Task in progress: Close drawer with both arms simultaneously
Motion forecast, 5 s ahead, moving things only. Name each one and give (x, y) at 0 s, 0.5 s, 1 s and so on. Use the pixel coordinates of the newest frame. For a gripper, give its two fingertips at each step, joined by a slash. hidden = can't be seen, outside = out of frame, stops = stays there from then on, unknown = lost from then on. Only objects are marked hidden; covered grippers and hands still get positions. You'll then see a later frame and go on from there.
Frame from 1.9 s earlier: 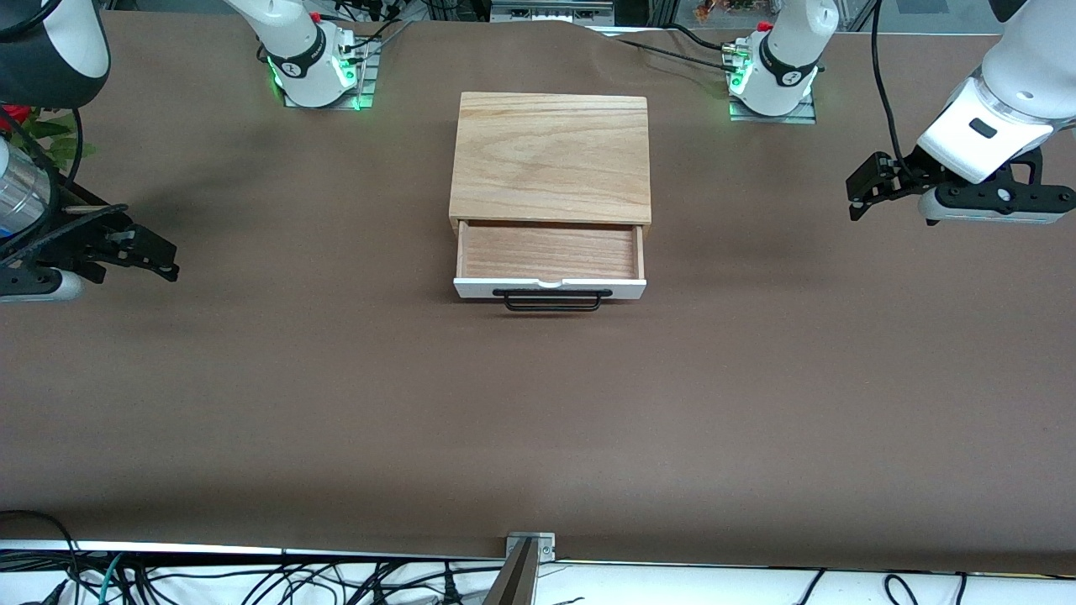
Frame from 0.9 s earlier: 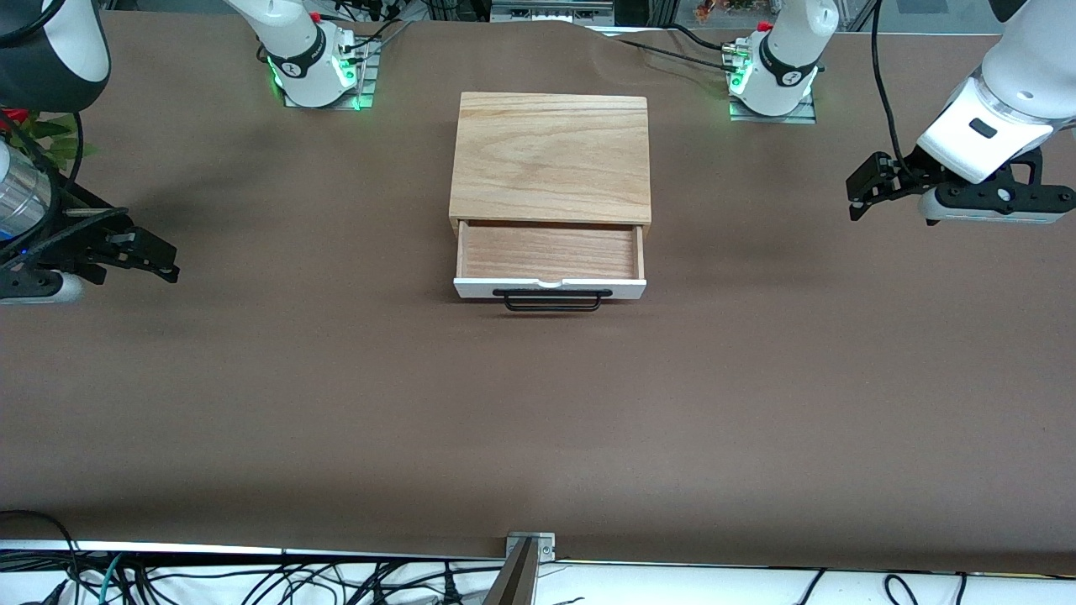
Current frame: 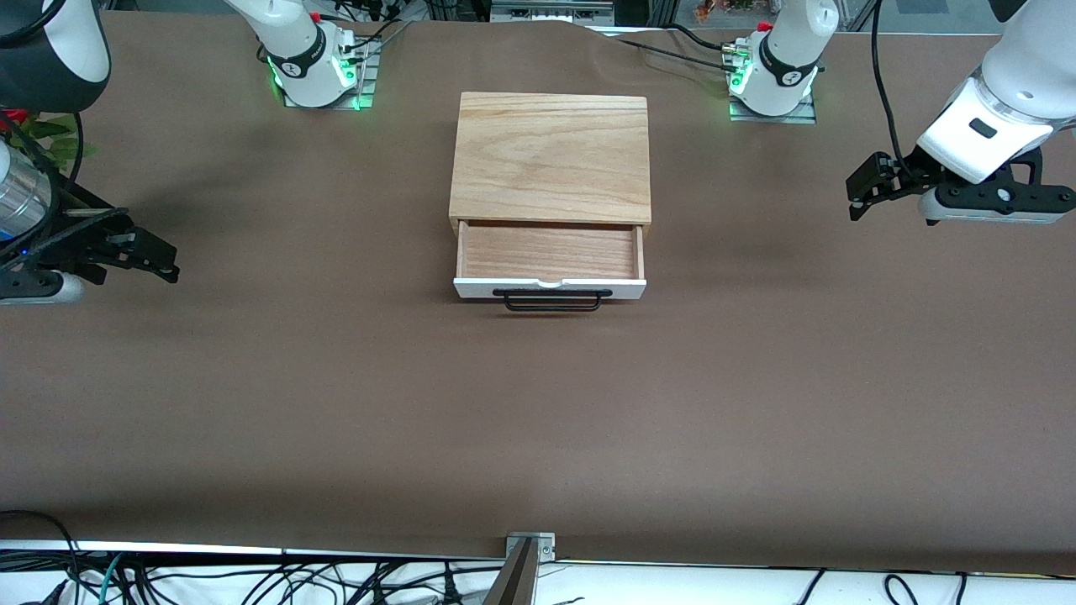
robot's left gripper: (854, 215)/(923, 218) (854, 215)/(923, 218) (854, 215)/(923, 218) (854, 215)/(923, 219) (851, 223)/(919, 226) (830, 235)/(894, 240) (770, 262)/(828, 271) (710, 296)/(761, 305) (662, 307)/(706, 318) (626, 293)/(667, 307) (618, 290)/(658, 304)
robot's right gripper: (106, 278)/(173, 277) (106, 278)/(173, 277) (106, 278)/(173, 277) (110, 282)/(177, 280) (204, 312)/(263, 304) (294, 337)/(346, 326) (376, 344)/(422, 332) (430, 340)/(474, 328) (455, 332)/(497, 320) (469, 322)/(509, 309) (473, 307)/(513, 294)

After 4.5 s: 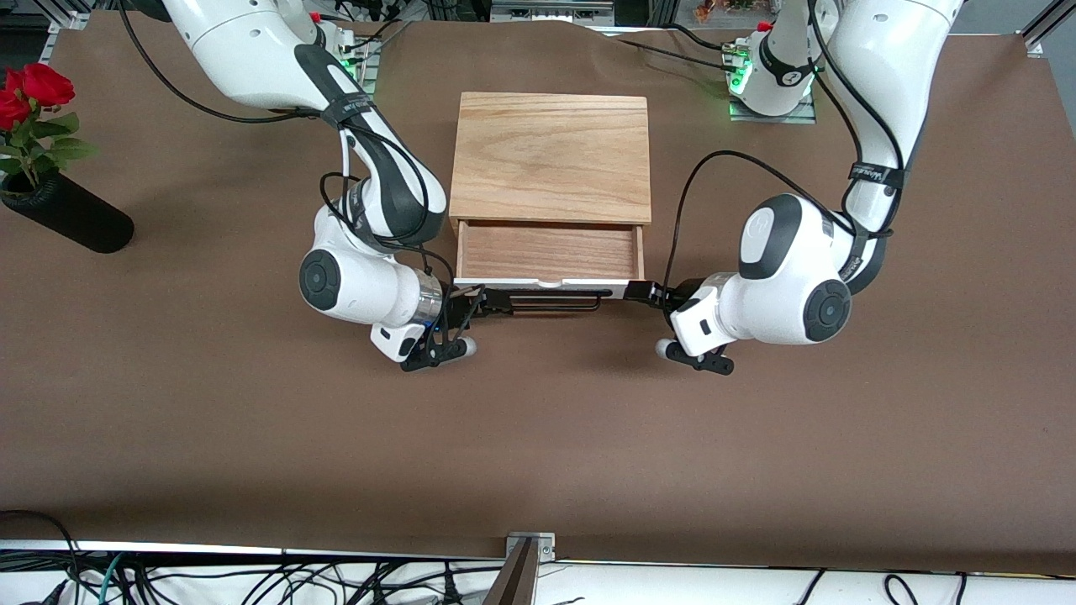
white-front wooden drawer: (550, 239) (550, 238) (550, 237) (550, 235) (550, 224) (550, 208) (550, 198) (550, 189) stops
robot's left gripper: (626, 293)/(667, 307) (618, 290)/(658, 304) (611, 293)/(650, 307) (608, 290)/(647, 303) (612, 277)/(651, 291) (615, 263)/(653, 277) (618, 248)/(656, 262) (620, 238)/(657, 252) (620, 239)/(658, 253) (637, 256)/(676, 270) (708, 292)/(754, 307)
robot's right gripper: (469, 322)/(509, 309) (473, 307)/(513, 293) (474, 305)/(514, 292) (475, 301)/(514, 288) (487, 292)/(525, 277) (487, 271)/(526, 256) (493, 257)/(530, 240) (495, 247)/(533, 229) (495, 246)/(533, 228) (496, 256)/(533, 235) (470, 316)/(511, 294)

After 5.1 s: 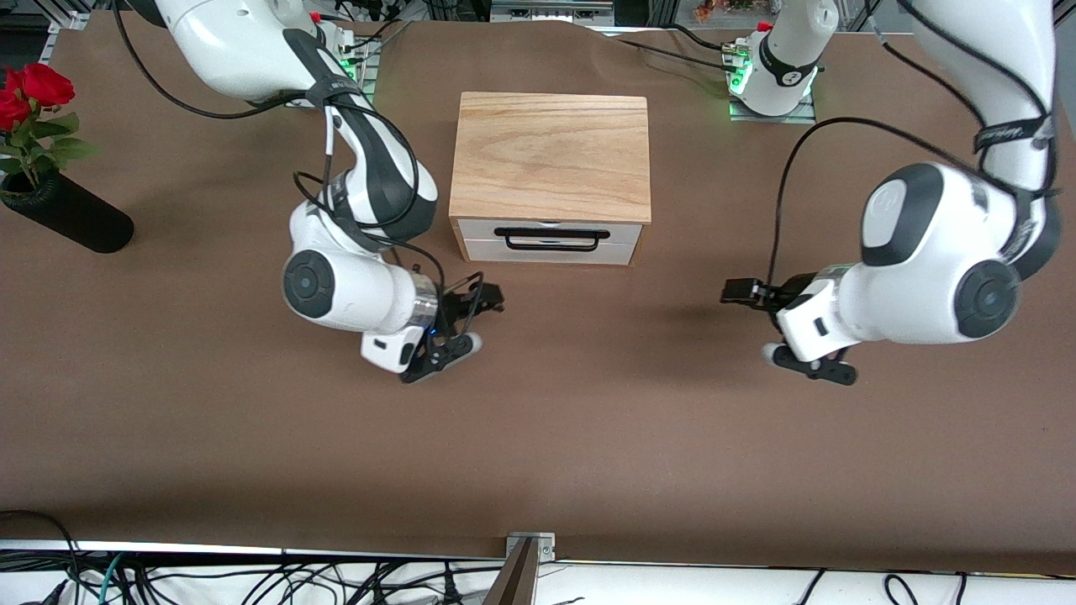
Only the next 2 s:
robot's left gripper: (724, 295)/(772, 310) (803, 300)/(866, 315) (884, 267)/(956, 277) (875, 236)/(943, 244) (876, 230)/(944, 237)
robot's right gripper: (455, 329)/(498, 307) (340, 387)/(392, 370) (221, 400)/(285, 389) (93, 324)/(159, 321) (80, 295)/(150, 293)

